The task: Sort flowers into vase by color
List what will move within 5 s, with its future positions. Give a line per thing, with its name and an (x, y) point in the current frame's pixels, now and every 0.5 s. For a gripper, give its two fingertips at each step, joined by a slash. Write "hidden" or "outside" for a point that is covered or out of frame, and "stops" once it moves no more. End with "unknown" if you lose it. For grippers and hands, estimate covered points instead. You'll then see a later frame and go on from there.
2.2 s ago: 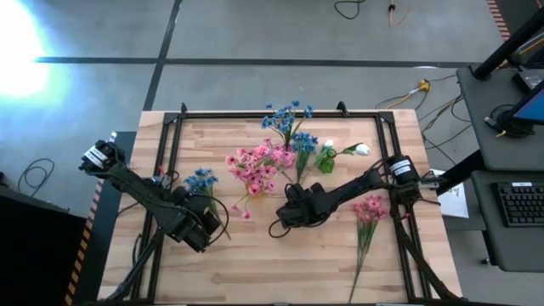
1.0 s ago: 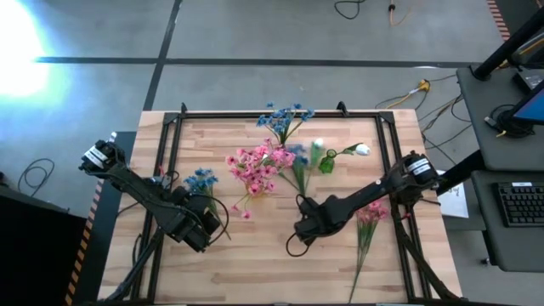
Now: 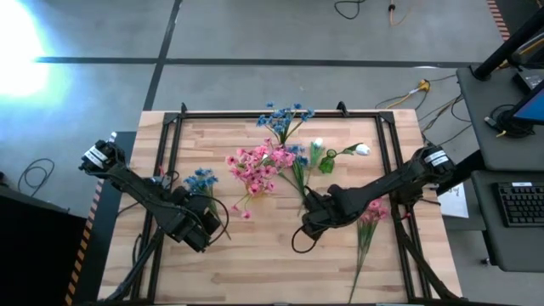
white tulip with green leaves: (293, 185) (293, 185) (293, 187) (292, 194) (297, 205) (301, 217) (303, 220) stops
blue flower bunch: (298, 171) (298, 171) (298, 171) (299, 174) (300, 179) (301, 184) stops
robot's right gripper: (313, 215)/(318, 208) (313, 211)/(315, 206) (315, 206)/(316, 204) (320, 213)/(320, 213) (336, 227)/(336, 227) (340, 246)/(341, 246) (331, 248)/(334, 242) (306, 230)/(309, 223) (295, 224)/(298, 213) (291, 223)/(295, 211) (291, 223)/(295, 212)

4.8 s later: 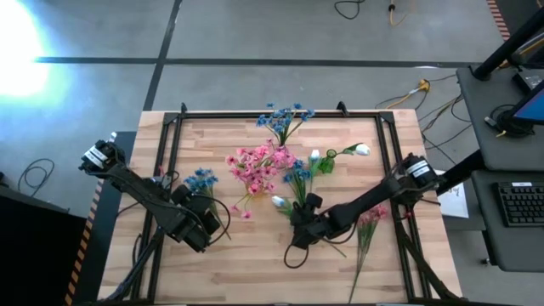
white tulip with green leaves: (303, 222) (303, 222) (303, 222) (303, 222) (294, 228) (289, 232) (295, 225) (308, 208) (332, 175) (345, 138) (341, 127)
robot's right gripper: (291, 223)/(295, 212) (289, 222)/(293, 211) (294, 221)/(298, 213) (295, 219)/(295, 219) (289, 228)/(289, 228) (278, 234)/(278, 233) (279, 235)/(279, 234) (302, 203)/(302, 202) (331, 175)/(332, 174) (344, 135)/(344, 135) (331, 119)/(332, 119)

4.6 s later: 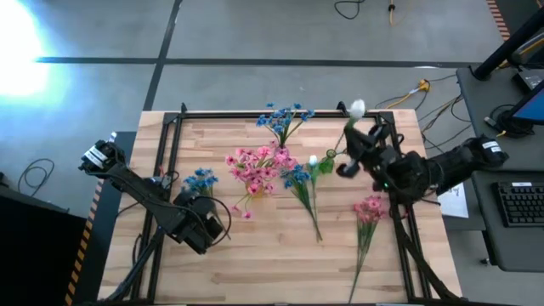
white tulip with green leaves: (347, 130) (340, 126) (333, 122) (331, 121) (330, 121) (329, 122) (327, 127) (325, 130) stops
robot's left gripper: (204, 207)/(213, 216) (204, 207)/(213, 216) (204, 207)/(213, 216) (204, 207)/(213, 216) (204, 207)/(213, 216) (204, 207)/(213, 216) (204, 207)/(213, 216) (200, 214)/(209, 224) (202, 225)/(213, 232) (188, 227)/(202, 227) (204, 217)/(218, 216)
robot's right gripper: (344, 126)/(345, 126) (331, 119)/(332, 118) (329, 119)/(330, 118) (328, 117)/(328, 117) (329, 117)/(329, 117) (325, 120)/(328, 118) (327, 126)/(337, 121) (330, 134)/(347, 127) (329, 142)/(347, 133) (327, 153)/(344, 142) (326, 158)/(342, 146)

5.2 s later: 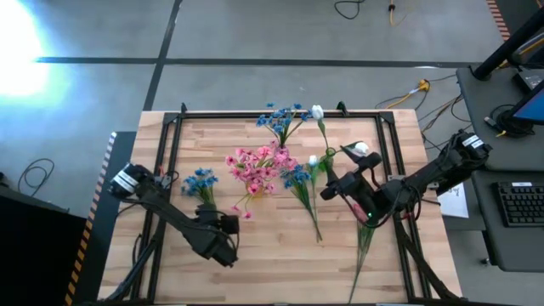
blue flower bunch: (206, 194) (210, 192) (215, 191) (213, 197) (225, 225) (258, 254) (288, 242) (296, 228) (298, 229) (299, 228) (304, 232)
robot's left gripper: (208, 218)/(221, 217) (211, 218)/(222, 217) (215, 218)/(215, 218) (208, 224)/(208, 224) (197, 248)/(197, 248) (230, 279)/(230, 279) (249, 250)/(249, 250) (258, 238)/(258, 238) (262, 242)/(262, 242) (262, 242)/(262, 242) (259, 237)/(264, 247)
robot's right gripper: (324, 159)/(340, 147) (324, 159)/(338, 147) (324, 159)/(337, 148) (325, 159)/(337, 148) (324, 176)/(336, 165) (325, 241)/(325, 225) (310, 244)/(311, 228) (285, 244)/(286, 227) (280, 241)/(282, 224) (273, 235)/(274, 225) (278, 232)/(278, 230)

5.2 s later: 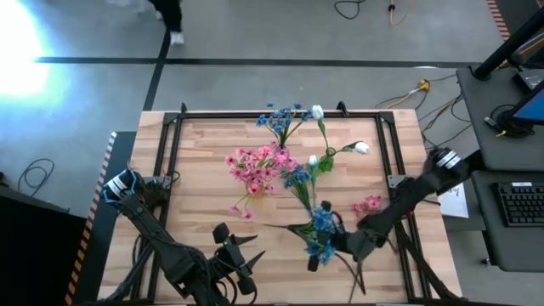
blue flower bunch: (312, 232) (348, 186) (348, 143) (345, 134) (343, 132) (343, 131) (340, 131) (313, 137) (299, 131) (296, 130) (293, 129)
robot's left gripper: (258, 236)/(265, 250) (264, 241)/(268, 253) (275, 256)/(274, 262) (268, 259)/(268, 259) (248, 242)/(248, 242) (248, 242)/(248, 242) (246, 240)/(246, 240) (248, 235)/(248, 235) stops
robot's right gripper: (289, 228)/(289, 226) (327, 184)/(327, 183) (338, 140)/(339, 139) (338, 134)/(339, 133) (336, 134)/(337, 133) (336, 135)/(337, 135) (328, 139)/(329, 138) (297, 144)/(297, 142) (289, 135)/(290, 134) stops

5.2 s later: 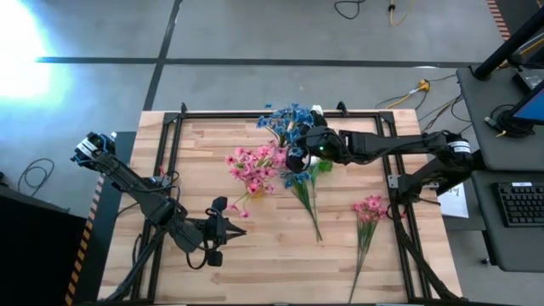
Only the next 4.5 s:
blue flower bunch: (292, 129) (292, 128) (294, 125) (294, 123) (287, 126) (282, 128) stops
robot's right gripper: (287, 139)/(288, 137) (284, 143)/(290, 134) (287, 144)/(295, 131) (287, 138)/(293, 128) (285, 144)/(286, 141) (292, 155)/(294, 151) (302, 179)/(305, 172) (315, 207)/(319, 201) (335, 234)/(340, 227) (332, 213)/(340, 207)

